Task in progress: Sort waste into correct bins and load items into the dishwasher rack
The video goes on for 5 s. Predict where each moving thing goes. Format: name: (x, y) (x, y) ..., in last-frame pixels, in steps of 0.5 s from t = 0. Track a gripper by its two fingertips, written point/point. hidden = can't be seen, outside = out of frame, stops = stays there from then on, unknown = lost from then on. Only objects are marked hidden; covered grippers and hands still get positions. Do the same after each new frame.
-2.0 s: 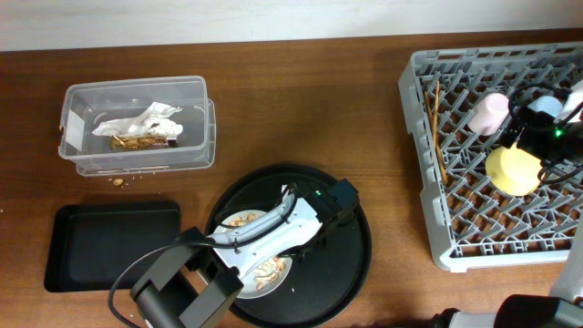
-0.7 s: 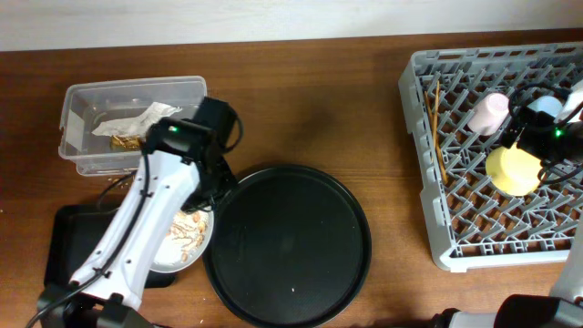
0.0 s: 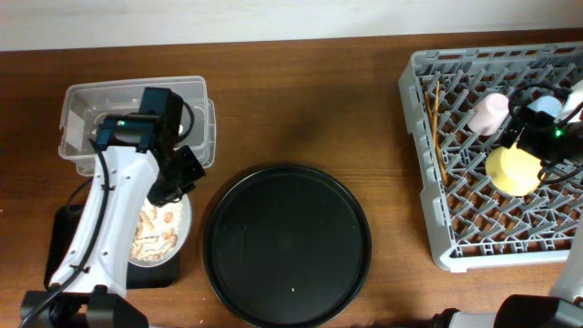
white plate: (149, 224) (147, 225) (145, 227) (136, 222) (127, 218) (117, 215) (114, 216) (131, 222) (191, 220) (257, 230) (278, 244)
beige food scraps: (149, 228) (143, 231) (137, 235) (133, 241) (130, 247) stops
robot's left gripper: (185, 190)/(185, 190) (174, 190)/(174, 190) (161, 191)/(161, 191) (140, 192)/(140, 192) (123, 190)/(123, 190) (98, 194)/(98, 194) (95, 192)/(95, 192) (106, 200)/(106, 200) (197, 200)/(197, 200) (289, 223)/(289, 223) (326, 247)/(326, 247)

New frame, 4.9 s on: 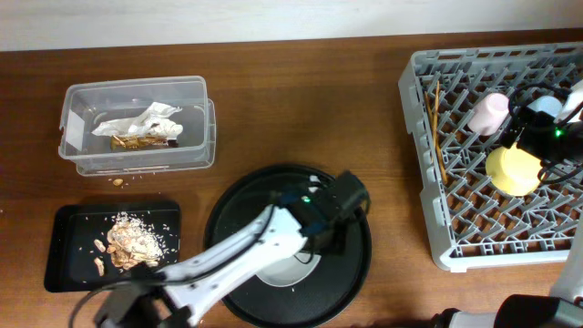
white plate: (281, 244) (269, 246) (257, 247) (251, 249) stops
robot's left gripper: (325, 243)/(325, 243) (315, 238)/(315, 238) (302, 242)/(302, 242) (289, 251)/(289, 251) (289, 250)/(292, 250) (295, 244)/(297, 244) (176, 199)/(194, 190) (89, 240)/(123, 200) (91, 230)/(122, 189) stops
robot's right gripper: (501, 138)/(549, 163) (501, 138)/(549, 163) (501, 138)/(549, 163) (501, 138)/(549, 163) (501, 138)/(549, 163) (501, 138)/(549, 163) (501, 138)/(549, 163) (503, 116)/(549, 141) (452, 129)/(479, 157) (298, 210)/(333, 192) (242, 259)/(269, 223)

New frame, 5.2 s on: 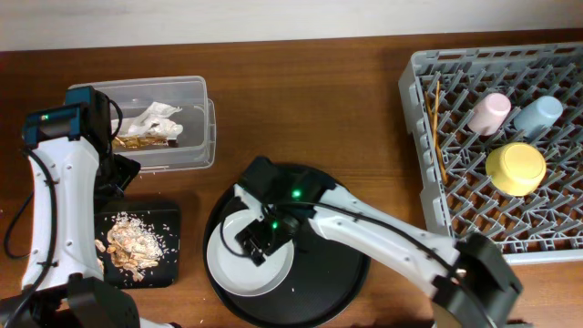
white plate: (250, 252) (250, 252) (250, 252) (291, 216) (359, 155) (428, 95) (464, 91) (454, 97) (454, 100) (459, 100) (459, 100)
robot's right gripper: (247, 254)/(279, 229) (264, 241)/(299, 227) (276, 246)/(300, 237) (290, 245)/(290, 245) (346, 178)/(347, 178) (482, 106)/(482, 106) (513, 101)/(513, 101) (495, 108)/(496, 108) (471, 107)/(496, 115) (469, 87)/(521, 111) (487, 89)/(524, 116)

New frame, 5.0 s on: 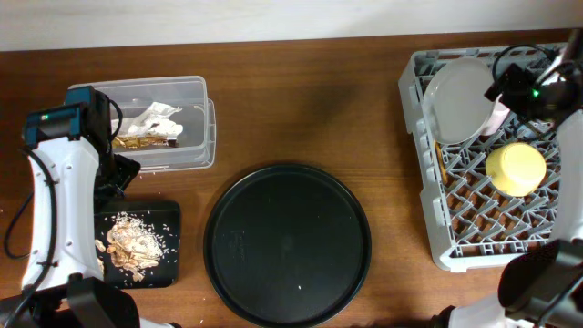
white plate: (459, 100) (459, 98) (489, 87) (520, 76) (499, 81) (476, 86) (470, 97) (469, 107) stops
robot's right gripper: (487, 89)/(524, 116) (470, 102)/(484, 110) (490, 95)/(491, 95) (562, 96)/(563, 96) (525, 89)/(525, 89) (528, 87)/(528, 87) (494, 91)/(518, 91) (467, 95)/(524, 114) (446, 188)/(503, 209) (425, 225)/(477, 241) (410, 218)/(457, 233)

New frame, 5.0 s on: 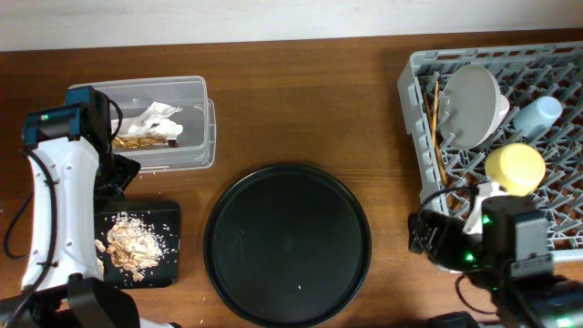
robot's left gripper: (91, 229)/(122, 188) (91, 229)/(122, 188) (91, 229)/(122, 188) (91, 229)/(122, 188) (91, 229)/(122, 188) (91, 229)/(122, 188) (91, 229)/(122, 188) (91, 229)/(122, 188) (91, 229)/(122, 188) (91, 229)/(122, 188) (90, 250)/(124, 209)
robot's right gripper: (410, 218)/(457, 233) (392, 221)/(428, 223) (393, 203)/(427, 201) (395, 198)/(432, 193) (393, 202)/(436, 197) (407, 198)/(453, 197) (418, 198)/(467, 197) stops

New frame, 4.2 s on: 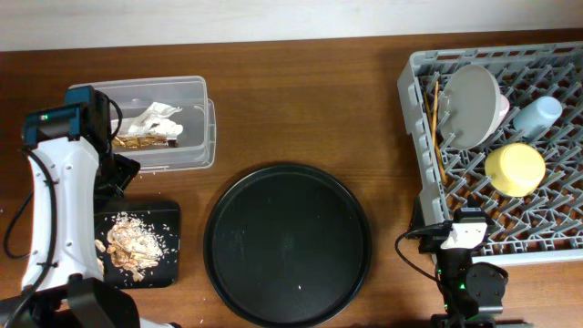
robot's left gripper: (91, 229)/(122, 188) (89, 242)/(123, 202) (105, 264)/(133, 220) (120, 253)/(151, 213) (116, 257)/(152, 221) (145, 223)/(188, 206) (152, 209)/(197, 202) (138, 211)/(187, 204) (139, 212)/(190, 208) stops

